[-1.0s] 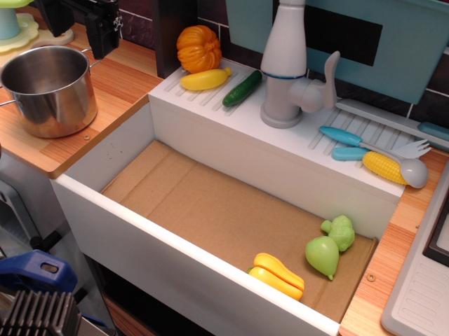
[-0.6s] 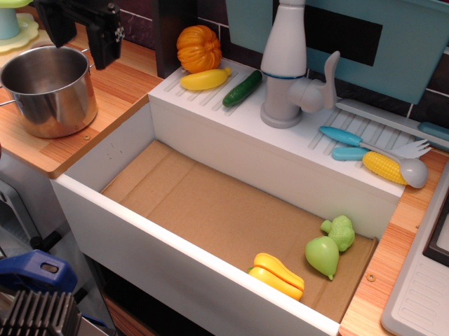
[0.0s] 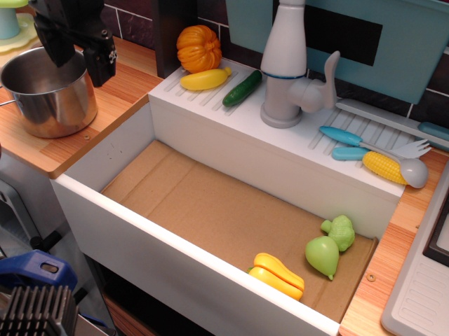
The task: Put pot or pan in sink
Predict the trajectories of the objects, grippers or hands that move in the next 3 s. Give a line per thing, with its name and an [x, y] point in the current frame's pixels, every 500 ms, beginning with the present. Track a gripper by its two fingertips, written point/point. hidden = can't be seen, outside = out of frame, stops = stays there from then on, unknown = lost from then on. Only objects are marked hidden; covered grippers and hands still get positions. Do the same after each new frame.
steel pot: [50, 91] [51, 91] [51, 91] [62, 88] [77, 85] [122, 100] [154, 130]
black gripper: [61, 66]/[98, 85] [66, 79]/[102, 100] [71, 92]/[106, 114] [89, 108]/[98, 114] [107, 100]/[117, 106] [157, 114]/[167, 119] [189, 136]/[198, 141]

